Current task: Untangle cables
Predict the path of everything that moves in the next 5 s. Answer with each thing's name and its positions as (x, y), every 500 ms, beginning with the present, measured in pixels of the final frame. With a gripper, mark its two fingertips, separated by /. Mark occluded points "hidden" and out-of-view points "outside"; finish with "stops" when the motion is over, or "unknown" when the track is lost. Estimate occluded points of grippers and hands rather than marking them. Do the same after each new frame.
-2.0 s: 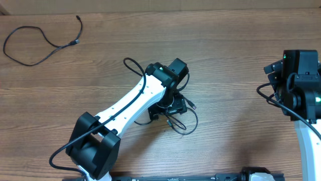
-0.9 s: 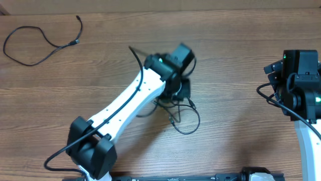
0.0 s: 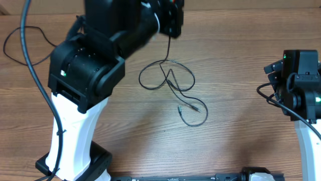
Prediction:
black USB cable: (175, 76) (153, 79) (131, 81) (122, 87) (133, 98) (144, 108) (148, 113) stops
robot's left gripper: outside outside (62, 23)/(62, 23) (113, 51)/(113, 51) (145, 85)/(145, 85) (145, 90)/(153, 88) (149, 111)/(168, 113) (122, 116)/(150, 109) (118, 140)/(139, 125) (116, 141)/(133, 125) (117, 144)/(131, 134)

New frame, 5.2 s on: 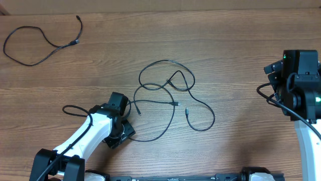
black USB cable: (148, 113) (147, 113) (120, 91) (98, 81) (75, 72) (87, 77) (96, 83) (97, 88) stops
robot's left gripper: (117, 143)/(128, 135) (121, 134)/(122, 134) (95, 84)/(95, 84) (49, 49)/(49, 49) (47, 49)/(47, 49) (76, 59)/(76, 59) (111, 69)/(117, 67) (114, 74)/(131, 70) (65, 74)/(91, 63) (50, 85)/(76, 70) (52, 93)/(77, 79)

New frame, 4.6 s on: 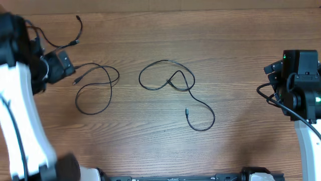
black USB cable: (97, 88) (97, 88) (97, 88) (97, 88) (96, 86) (89, 76) (65, 46) (96, 51) (88, 62) (60, 77) (45, 85)
robot's left gripper: (44, 88)/(72, 72) (55, 97)/(78, 86) (68, 102)/(88, 97) (72, 96)/(85, 93) (81, 96)/(82, 96) (67, 78)/(67, 78) (48, 3)/(48, 3) outside (61, 29)/(61, 29) (27, 53)/(27, 53) outside

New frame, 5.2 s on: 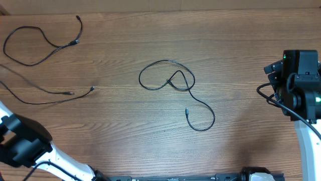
black USB cable: (39, 89) (36, 90) (33, 95) (33, 95) (33, 95) (33, 95) (33, 95) (32, 94) (34, 88) stops
robot's left gripper: outside outside outside (1, 90)/(15, 78) outside/(12, 101) (0, 127)/(9, 112) (3, 124)/(12, 110) (9, 115)/(9, 115) (14, 101)/(14, 101) (10, 98)/(10, 85) (29, 87)/(33, 74)

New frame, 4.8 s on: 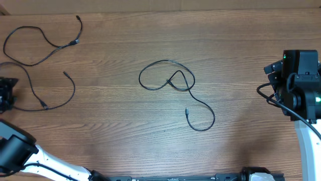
black USB cable: (34, 88) (34, 88) (34, 88) (34, 88) (34, 88) (34, 88) (30, 90) (24, 94) (25, 94) (25, 94) (27, 95)
robot's left gripper: (17, 94)/(18, 79) (57, 79)/(69, 70) (59, 80)/(72, 72) (61, 79)/(73, 72) (65, 83)/(74, 77) (65, 85)/(74, 79) (65, 85)/(65, 84) (39, 86)/(40, 84) (22, 105)/(35, 87) (38, 104)/(40, 101) (53, 100)/(53, 100)

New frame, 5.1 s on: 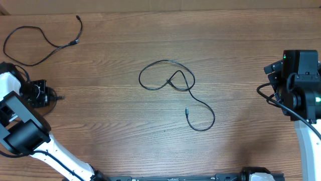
black cable with silver plug: (178, 90) (178, 90) (178, 90) (178, 90) (178, 90) (176, 89) (168, 89) (136, 90) (103, 92) (126, 88) (149, 85)
robot's left gripper: (56, 97)/(56, 97) (47, 106)/(49, 84) (50, 73)/(58, 51) (132, 62)/(152, 54) (172, 74)/(195, 67) (179, 81)/(190, 76) (176, 62)/(176, 62) (129, 28)/(129, 28) (85, 43)/(85, 43) (102, 34)/(102, 34) (166, 40)/(166, 41)

